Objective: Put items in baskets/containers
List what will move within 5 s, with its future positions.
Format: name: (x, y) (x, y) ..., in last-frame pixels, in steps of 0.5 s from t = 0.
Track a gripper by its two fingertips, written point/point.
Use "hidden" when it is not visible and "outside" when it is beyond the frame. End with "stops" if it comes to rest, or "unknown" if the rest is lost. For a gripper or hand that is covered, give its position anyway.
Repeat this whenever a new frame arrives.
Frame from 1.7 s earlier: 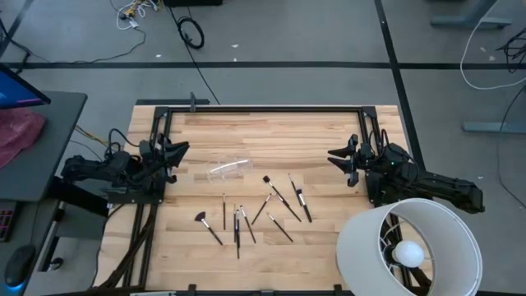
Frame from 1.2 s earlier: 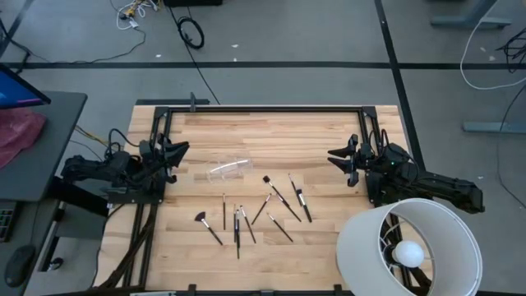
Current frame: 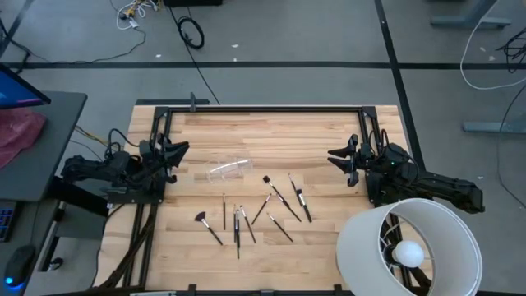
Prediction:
robot's left gripper: (189, 143)/(189, 145) (189, 143)/(189, 145) (189, 143)/(189, 145) (189, 143)/(189, 145) (188, 142)/(188, 144) (186, 140)/(186, 142) (199, 154)/(199, 157) (204, 148)/(206, 157) stops
robot's right gripper: (328, 158)/(328, 152) (328, 158)/(328, 152) (328, 158)/(328, 152) (328, 158)/(328, 152) (328, 158)/(328, 152) (333, 153)/(333, 147) (335, 157)/(333, 150) (311, 171)/(311, 164) (298, 190)/(300, 184) (298, 189)/(301, 183) (297, 195)/(301, 189)

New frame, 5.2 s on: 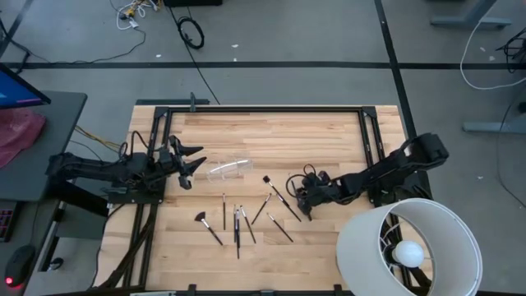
thick black makeup brush: (305, 205) (302, 193) (280, 172) (253, 152) (242, 153) stops
thin pointed makeup brush: (295, 190) (289, 191) (281, 192) (280, 193) (283, 190) (288, 188) (292, 185) (299, 182) (304, 181) (310, 179) (317, 176)
robot's left gripper: (204, 148)/(207, 157) (204, 148)/(207, 157) (204, 147)/(206, 157) (203, 146)/(206, 156) (203, 147)/(206, 156) (203, 147)/(206, 157) (203, 147)/(206, 157) (203, 147)/(206, 157) (214, 173)/(212, 183) (230, 182)/(229, 193) (233, 181)/(232, 192)
robot's right gripper: (297, 195)/(301, 189) (296, 192)/(296, 191) (275, 153)/(275, 152) (238, 145)/(238, 144) (229, 146)/(230, 145) (229, 153)/(230, 149) (227, 154)/(230, 146) (264, 164)/(268, 157) (292, 178)/(296, 172) (303, 171)/(309, 167) (311, 169)/(316, 166)

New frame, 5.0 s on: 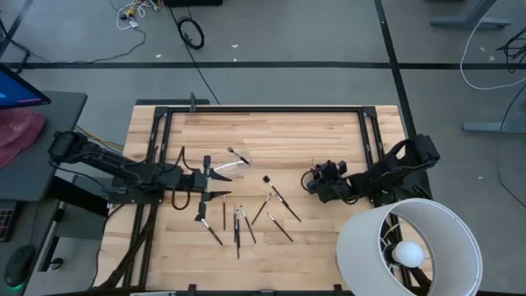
thin pointed makeup brush: (317, 176) (317, 176) (302, 180) (267, 182) (261, 180) (262, 180) (262, 180) (262, 181) (260, 179) (234, 171) (214, 169)
robot's left gripper: (233, 181)/(232, 192) (233, 181)/(232, 192) (231, 188)/(230, 198) (238, 184)/(237, 194) (240, 178)/(240, 188) (250, 179)/(249, 189) (251, 178)/(250, 185) (250, 181)/(250, 182) (247, 178)/(247, 179) (222, 170)/(222, 171) (193, 170)/(193, 171)
robot's right gripper: (311, 169)/(316, 166) (314, 166)/(315, 166) (289, 174)/(289, 173) (253, 183)/(253, 183) (249, 181)/(249, 181) (249, 182)/(249, 181) (250, 182)/(250, 182) (250, 182)/(250, 181) (250, 180)/(252, 171) (259, 166)/(264, 154) (259, 167)/(265, 155)

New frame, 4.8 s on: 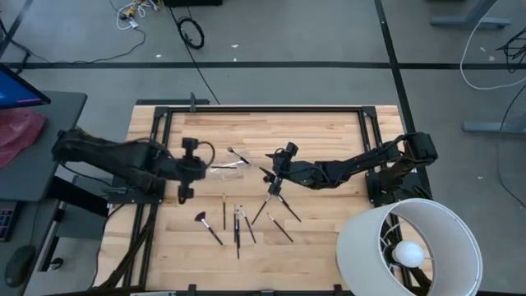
thin pointed makeup brush: (219, 167) (208, 172) (198, 174) (201, 160) (213, 157) (215, 159) hidden hidden hidden hidden hidden
slim black makeup brush: (289, 209) (289, 209) (289, 209) (289, 209) (289, 209) (289, 209) (288, 209) (283, 216) (279, 221) stops
robot's left gripper: (207, 166)/(207, 167) (188, 175)/(188, 176) (195, 175)/(195, 176) (195, 159)/(195, 160) (203, 160)/(203, 161) (201, 155)/(201, 164) (216, 150)/(216, 158) (217, 149)/(217, 157) (217, 149)/(217, 157) (224, 160)/(223, 167) (250, 184)/(248, 192)
robot's right gripper: (260, 167)/(265, 155) (259, 168)/(265, 156) (257, 175)/(261, 163) (257, 175)/(261, 162) (258, 175)/(262, 163) (268, 187)/(273, 176) (273, 186)/(280, 177) (264, 187)/(270, 177) (266, 191)/(271, 184) (268, 188)/(269, 187) (265, 190)/(265, 189)

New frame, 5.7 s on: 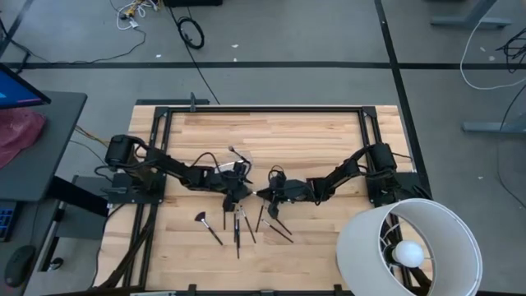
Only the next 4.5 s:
comb-headed makeup brush: (264, 195) (262, 194) (258, 192) (250, 178) (240, 156) (235, 156) hidden hidden hidden (235, 156)
robot's left gripper: (253, 184)/(250, 194) (254, 188)/(253, 193) (253, 189)/(253, 191) (235, 191)/(235, 193) (225, 151)/(224, 153) (216, 149)/(216, 151) (222, 143)/(221, 145) (232, 144)/(228, 147) (218, 136)/(215, 145) (209, 152)/(211, 162)
robot's right gripper: (256, 194)/(256, 193) (256, 193)/(256, 193) (255, 194)/(256, 191) (254, 197)/(257, 188) (255, 198)/(258, 188) (255, 198)/(258, 188) (255, 198)/(258, 188) (256, 198)/(258, 188) (256, 204)/(258, 193) (256, 205)/(258, 193)

